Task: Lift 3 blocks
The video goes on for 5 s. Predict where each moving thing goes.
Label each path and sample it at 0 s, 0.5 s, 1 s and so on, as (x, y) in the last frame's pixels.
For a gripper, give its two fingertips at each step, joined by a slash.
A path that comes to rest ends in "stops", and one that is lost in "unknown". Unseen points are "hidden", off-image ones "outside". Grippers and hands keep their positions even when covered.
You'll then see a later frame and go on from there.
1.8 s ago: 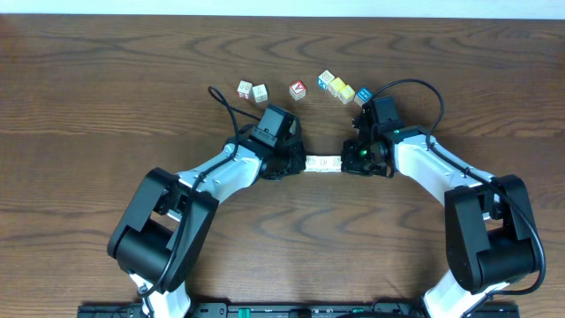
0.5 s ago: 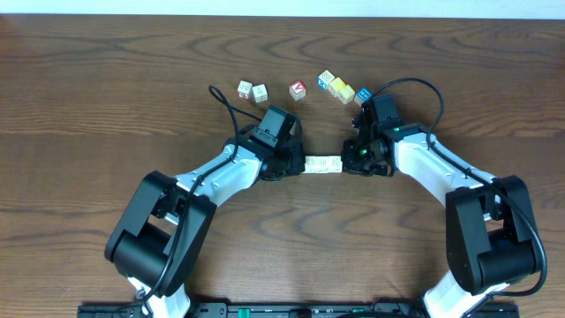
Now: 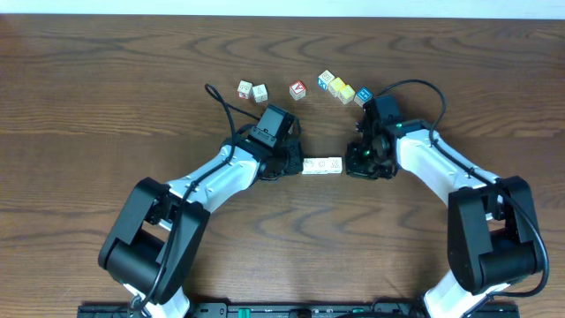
robot's left gripper: (292, 163)/(297, 162) (248, 153)/(273, 146) (204, 168)/(238, 158) (198, 170)/(233, 160) stops
robot's right gripper: (350, 171)/(355, 172) (366, 162)/(387, 168) (358, 186)/(406, 187) (360, 199)/(409, 197) (359, 199)/(409, 197) (362, 190)/(412, 188) (380, 160)/(429, 159) (407, 173)/(453, 179) (408, 176)/(451, 181) stops

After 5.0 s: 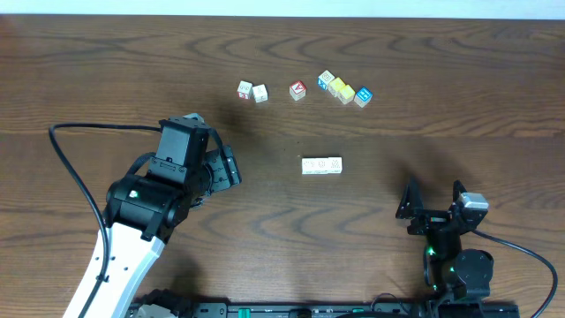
robot's left gripper: (197, 170)/(233, 160) (197, 170)/(233, 160) (196, 175)/(232, 164) (186, 188)/(224, 186) (183, 208)/(218, 216) (181, 188)/(216, 198) (161, 184)/(197, 185) (149, 182)/(185, 180) stops

